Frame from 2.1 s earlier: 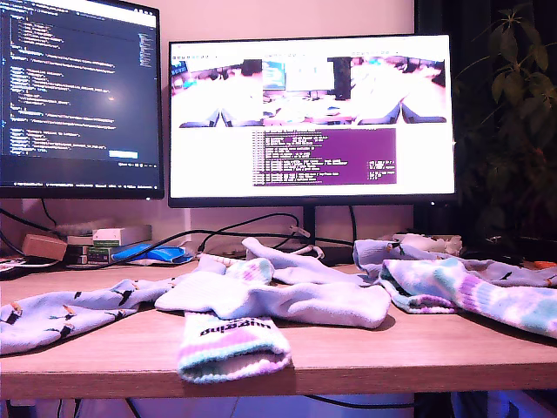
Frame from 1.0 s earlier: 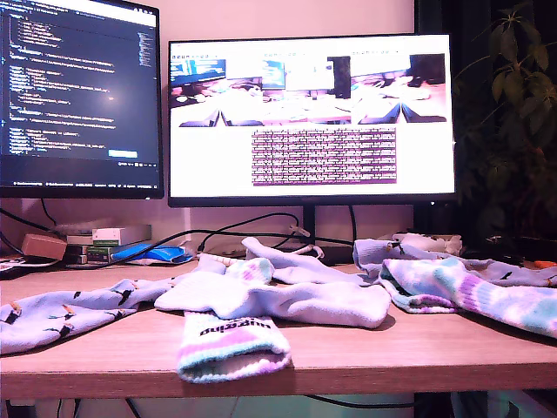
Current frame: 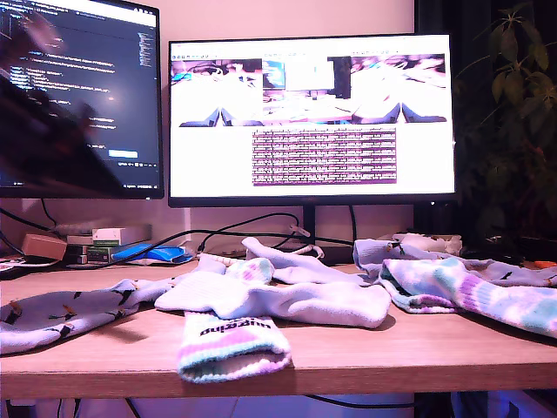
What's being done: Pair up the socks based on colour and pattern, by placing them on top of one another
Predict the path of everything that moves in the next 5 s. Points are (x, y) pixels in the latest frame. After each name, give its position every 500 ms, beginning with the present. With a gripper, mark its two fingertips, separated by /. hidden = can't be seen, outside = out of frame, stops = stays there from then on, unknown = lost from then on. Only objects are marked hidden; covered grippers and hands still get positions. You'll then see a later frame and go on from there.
grey toucan-print sock: (90, 308) (90, 308) (86, 308) (71, 305) (61, 304) (58, 303) (58, 303) (57, 305) (85, 318) (111, 327) (110, 325)
left gripper: (124, 197)/(127, 194) (165, 249)/(169, 246) (144, 287)/(149, 284) (116, 286)/(121, 283) (91, 290)/(97, 287) (84, 290)/(90, 288) (65, 295)/(71, 293) (53, 304)/(60, 302) (94, 307)/(101, 305) (126, 302)/(133, 299) (129, 287)/(135, 284)

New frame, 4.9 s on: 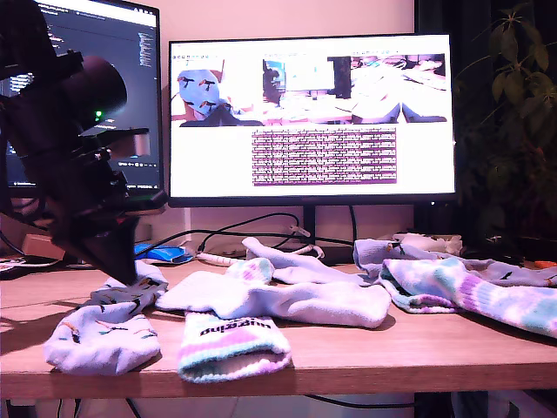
left gripper: (131, 286)/(137, 283) (125, 291)/(131, 288) (143, 291)/(149, 289) (153, 284)/(159, 281) (214, 182)/(217, 178) (311, 165)/(313, 161) (353, 207)/(357, 202) (354, 231)/(362, 222) (354, 242)/(367, 229) (366, 248)/(382, 233) (376, 228)/(385, 220)

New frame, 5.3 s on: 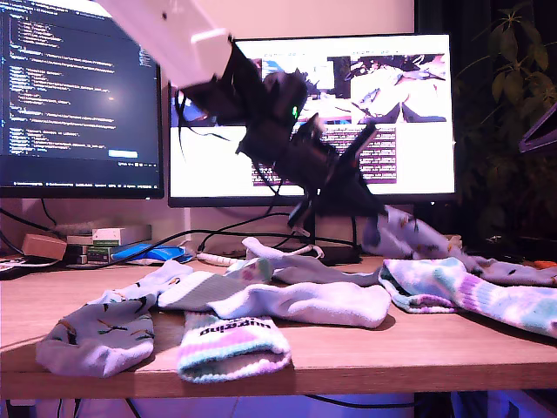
grey toucan-print sock: (447, 253) (394, 195) (322, 158) (280, 139) (245, 145) (249, 155) (265, 204) (232, 213) (176, 188) (111, 155) (87, 157)
left gripper: (382, 216)/(386, 212) (361, 127)/(365, 124) (314, 63)/(318, 60) (264, 44)/(269, 41) (240, 28)/(245, 25) (226, 39)/(231, 37) (224, 114)/(230, 112) (167, 129)/(173, 127) (102, 78)/(108, 75) (67, 29)/(72, 25) outside
right gripper: (519, 146)/(521, 152) (517, 144)/(519, 150) (515, 145)/(518, 151) (519, 152)/(521, 158) (520, 154)/(522, 161) (518, 154)/(521, 161) (522, 155)/(525, 162) (523, 154)/(526, 161) (518, 163)/(521, 170) (511, 170)/(514, 177) (505, 172)/(509, 179)

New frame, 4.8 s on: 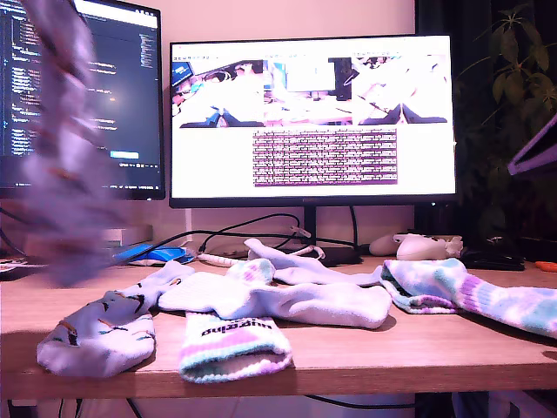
grey toucan-print sock: (69, 142) (114, 180) (148, 187) (116, 197) (102, 214) (108, 238) (112, 262) (111, 288) (111, 293) stops
left gripper: outside outside outside outside outside outside (147, 160)/(153, 156) (163, 226)/(168, 222) (174, 198)/(179, 195) (207, 181)/(213, 176) (223, 176)/(230, 170)
right gripper: (508, 167)/(512, 174) (500, 179)/(504, 186) (491, 179)/(494, 186) (490, 178)/(493, 185) (489, 176)/(492, 183) (487, 174)/(490, 180) (485, 172)/(488, 178) (485, 172)/(488, 178) (496, 188)/(501, 197) (504, 228)/(526, 241) (526, 277)/(546, 294)

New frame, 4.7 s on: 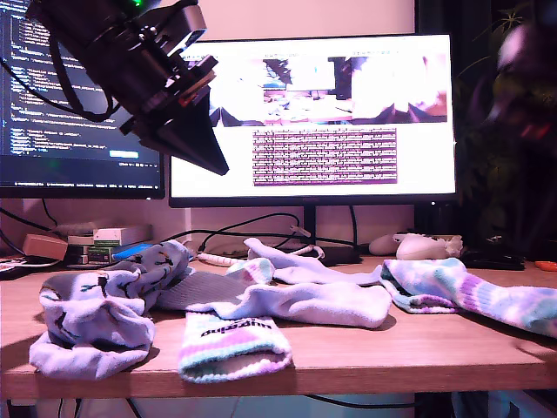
pastel tie-dye sock: (471, 293) (471, 293) (466, 286) (433, 250) (414, 210) (411, 193) (418, 205) (440, 247) (465, 285) (476, 299) (478, 304)
right gripper: (507, 246)/(537, 261) (538, 298)/(551, 317) (545, 305)/(553, 318) (497, 224)/(506, 229) (435, 151)/(446, 152) (418, 125)/(429, 125) (428, 152)/(441, 151) (470, 219)/(483, 218) (519, 276)/(529, 276) (523, 273)/(546, 284) (450, 234)/(470, 245)

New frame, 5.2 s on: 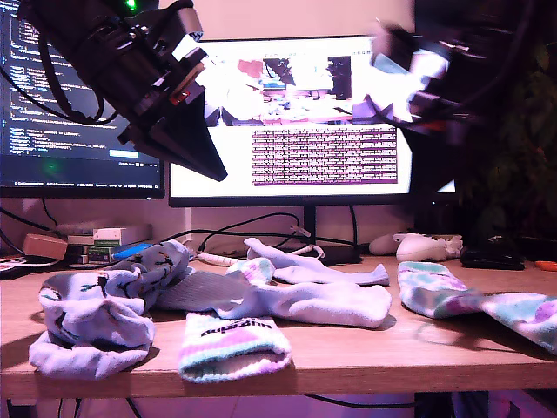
plain white sock: (274, 300) (274, 300) (274, 300) (274, 300) (274, 300) (276, 299) (280, 295) (302, 248) (309, 235) (317, 237) (330, 245)
left gripper: (220, 182)/(228, 176) (199, 192)/(207, 186) (181, 206)/(189, 200) (176, 210)/(185, 204) (174, 211)/(182, 205) (173, 212)/(182, 206) (170, 213)/(186, 204) (197, 222)/(216, 217) (241, 238)/(253, 234) (262, 259)/(270, 252) (265, 278)/(272, 271)
right gripper: (406, 214)/(416, 221) (304, 226)/(312, 229) (245, 278)/(253, 283) (239, 289)/(247, 295) (247, 293)/(254, 300) (261, 293)/(270, 298) (274, 285)/(282, 291) (300, 221)/(307, 226) (308, 207)/(315, 212) (316, 208)/(323, 213) (327, 216)/(334, 222)

